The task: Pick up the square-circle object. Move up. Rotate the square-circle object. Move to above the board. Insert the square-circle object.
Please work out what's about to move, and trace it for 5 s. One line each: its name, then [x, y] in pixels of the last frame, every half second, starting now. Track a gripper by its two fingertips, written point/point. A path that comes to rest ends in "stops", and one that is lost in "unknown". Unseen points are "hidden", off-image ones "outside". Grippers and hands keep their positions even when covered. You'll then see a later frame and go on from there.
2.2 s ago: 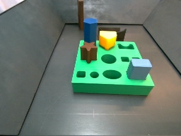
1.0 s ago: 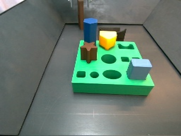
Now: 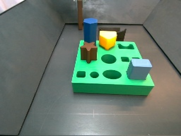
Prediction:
brown two-legged square-circle peg: [80, 15] [79, 15] [79, 10] [79, 5] [80, 3] [79, 4] [78, 3] [78, 3] [78, 2] [78, 2] [78, 5]
gripper: [84, 8]/[77, 8] [83, 8]/[77, 8] [83, 2]/[76, 2] outside outside outside outside outside outside outside outside

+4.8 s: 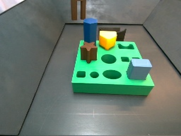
brown two-legged square-circle peg: [78, 2] [79, 9] [79, 17] [79, 22] [80, 24] [79, 24] stops
gripper: outside outside [79, 6]/[80, 4] [80, 20]/[81, 17] [80, 20]/[81, 17] [80, 21]/[81, 16] [80, 11]/[81, 6] [80, 3]/outside [84, 3]/outside [86, 2]/outside [88, 2]/outside

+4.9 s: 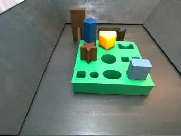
brown two-legged square-circle peg: [78, 24] [78, 24] [78, 24] [78, 20] [78, 12] [78, 5] [78, 1] [79, 0] [82, 0] [85, 7] [87, 15]
gripper: [88, 2]/outside [89, 1]/[70, 1] [88, 5]/[69, 5] [89, 18]/[71, 18] [84, 13]/[76, 13] outside outside outside outside outside outside

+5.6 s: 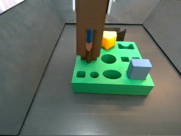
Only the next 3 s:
brown two-legged square-circle peg: [91, 25] [90, 35] [89, 45] [87, 48] [89, 49] [86, 54] [85, 64]
gripper: [101, 13]/[85, 11] [97, 22]/[81, 20] [97, 40]/[82, 38] [97, 43]/[81, 41] [99, 44]/[83, 43] [96, 46]/[81, 45] [93, 60]/[80, 59]

